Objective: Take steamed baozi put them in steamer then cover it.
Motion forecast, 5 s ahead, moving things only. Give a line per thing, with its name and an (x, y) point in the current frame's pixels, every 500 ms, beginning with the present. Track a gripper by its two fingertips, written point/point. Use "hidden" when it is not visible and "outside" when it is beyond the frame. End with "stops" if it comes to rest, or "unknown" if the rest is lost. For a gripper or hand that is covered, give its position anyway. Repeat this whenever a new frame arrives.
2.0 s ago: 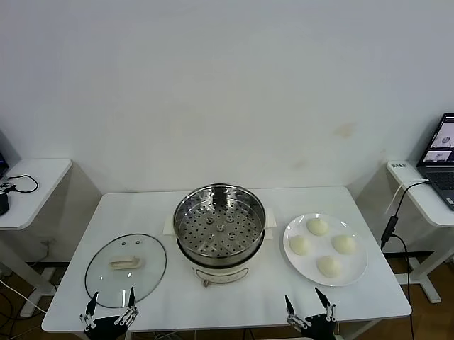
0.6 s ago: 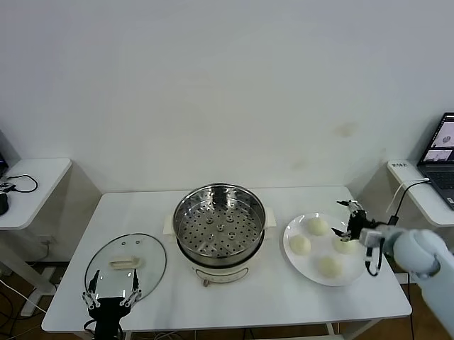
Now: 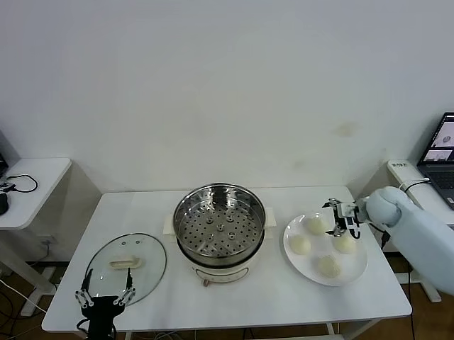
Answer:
white baozi: (318, 226) (318, 226) (316, 225) (317, 224) (316, 206) (282, 166) (228, 184) (217, 201) stops
robot's left gripper: (92, 267)/(129, 266) (82, 267)/(119, 266) (79, 266)/(117, 265) (78, 266)/(117, 264) (81, 263)/(119, 261) (80, 259)/(118, 258) (74, 259)/(113, 257) (74, 259)/(113, 257) (73, 258)/(112, 256) (73, 255)/(112, 253) (80, 250)/(118, 250)
robot's right gripper: (321, 211)/(324, 234) (318, 215)/(323, 236) (316, 217)/(319, 234) (317, 217)/(321, 231) (306, 187)/(309, 201) (259, 161)/(265, 177) (218, 185)/(230, 198) (211, 199)/(225, 207) (205, 199)/(227, 208) (218, 175)/(239, 193) (277, 180)/(289, 206)

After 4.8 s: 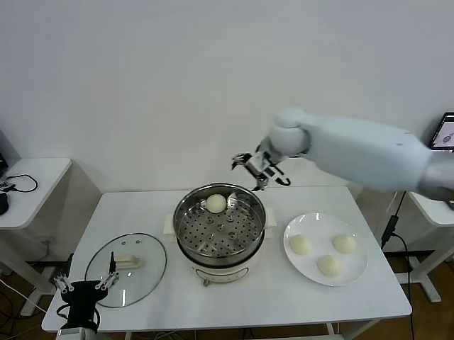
white baozi: (300, 244) (300, 244) (300, 244) (300, 244) (299, 243) (301, 235) (306, 215) (272, 181) (216, 202) (197, 219) (195, 223)
robot's left gripper: (76, 251)/(115, 250) (79, 250)/(117, 250) (78, 249)/(116, 250) (74, 250)/(112, 250) (73, 251)/(112, 251) (73, 251)/(112, 251) (76, 247)/(114, 247) (74, 242)/(113, 244) stops
robot's right gripper: (252, 172)/(268, 195) (300, 204)/(309, 231) (313, 232)/(320, 258) (303, 233)/(309, 257) (298, 235)/(302, 254) (299, 234)/(302, 247) (302, 198)/(305, 213) (257, 177)/(259, 193) (211, 202)/(213, 219) (197, 215)/(197, 231) (197, 210)/(198, 234)

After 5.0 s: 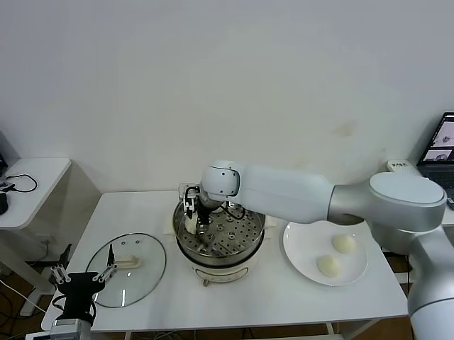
white baozi: (329, 266) (329, 266) (329, 266) (329, 266) (329, 266) (329, 266) (329, 264) (329, 249) (306, 217) (262, 191) (223, 218)
robot's left gripper: (72, 242)/(112, 243) (77, 239)/(117, 240) (83, 241)/(121, 243) (84, 244)/(122, 245) (82, 247)/(120, 248) (81, 246)/(119, 248) (81, 246)/(119, 248) (80, 244)/(119, 246) (81, 243)/(119, 244) (74, 243)/(114, 244) (70, 244)/(110, 243)
robot's right gripper: (197, 210)/(198, 234) (227, 188)/(234, 215) (293, 204)/(304, 230) (331, 238)/(342, 265) (334, 251)/(343, 277) (329, 255)/(337, 280) (327, 256)/(332, 275) (330, 244)/(334, 261) (315, 196)/(319, 214) (254, 183)/(262, 201) (212, 217)/(226, 232)

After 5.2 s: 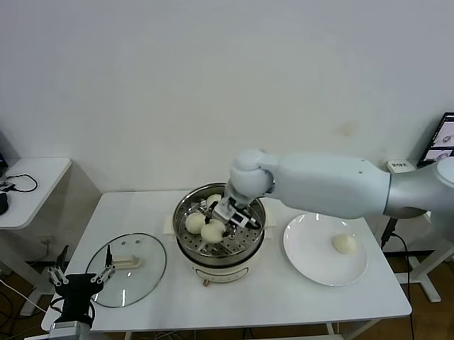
white baozi: (213, 232) (213, 242) stops
white baozi: (344, 244) (344, 244) (344, 244) (344, 244) (344, 244) (344, 244) (344, 244) (344, 244) (342, 243) (342, 239) (345, 227)
robot's left gripper: (69, 244)/(110, 243) (70, 244)/(110, 244) (70, 244)/(110, 243) (68, 240)/(109, 240) (76, 237)/(115, 238) (82, 238)/(120, 240) (79, 240)/(117, 243) stops
robot's right gripper: (207, 228)/(223, 240) (206, 238)/(224, 246) (202, 234)/(229, 246) (222, 205)/(245, 223) (279, 190)/(289, 216) (328, 213)/(332, 239) (349, 227)/(352, 252) (348, 229)/(350, 253) (344, 232)/(345, 253) (344, 235)/(344, 250) (345, 219)/(345, 235)

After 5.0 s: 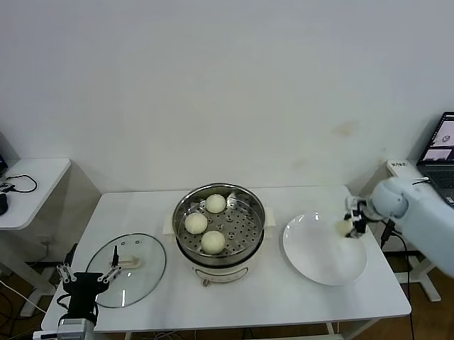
white baozi: (345, 227) (306, 183) (249, 188) (237, 212) (240, 222) stops
robot's left gripper: (78, 242)/(117, 244) (86, 242)/(123, 244) (93, 247)/(128, 246) (90, 246)/(126, 244) (90, 245)/(126, 244) (91, 245)/(126, 243) (91, 245)/(126, 243) (93, 247)/(128, 245) (86, 244)/(121, 248) (97, 251)/(117, 266) (117, 255)/(124, 271)
robot's right gripper: (345, 219)/(345, 235) (303, 176)/(304, 194) (251, 181)/(252, 201) (240, 205)/(241, 224) (241, 214)/(242, 233) (242, 204)/(242, 230) (236, 189)/(231, 216) (252, 166)/(233, 189) (330, 175)/(301, 183) (381, 212)/(350, 212) (396, 230)/(363, 228)

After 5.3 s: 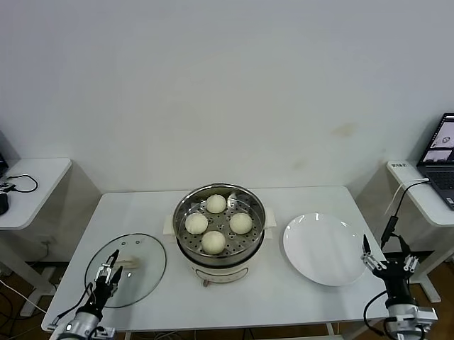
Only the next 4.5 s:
glass lid with cream handle: (126, 271) (126, 271) (126, 271) (119, 266) (113, 262) (106, 257) (125, 234) (148, 216) (192, 213) (216, 218)
robot's left gripper: (120, 250)/(125, 266) (121, 240)/(124, 256) (122, 235)/(126, 252) (124, 240)/(127, 250) (121, 245)/(121, 247) (105, 232)/(106, 234) (95, 208)/(96, 210) (138, 185)/(140, 187) (187, 181)/(188, 182) (216, 188)/(216, 190)
robot's right gripper: (398, 235)/(366, 233) (402, 239)/(369, 236) (400, 242)/(367, 239) (397, 243)/(364, 241) (393, 243)/(361, 241) (386, 242)/(354, 241) (378, 244)/(347, 244) (367, 247)/(336, 249) (355, 247)/(324, 251) (349, 249)/(319, 254)

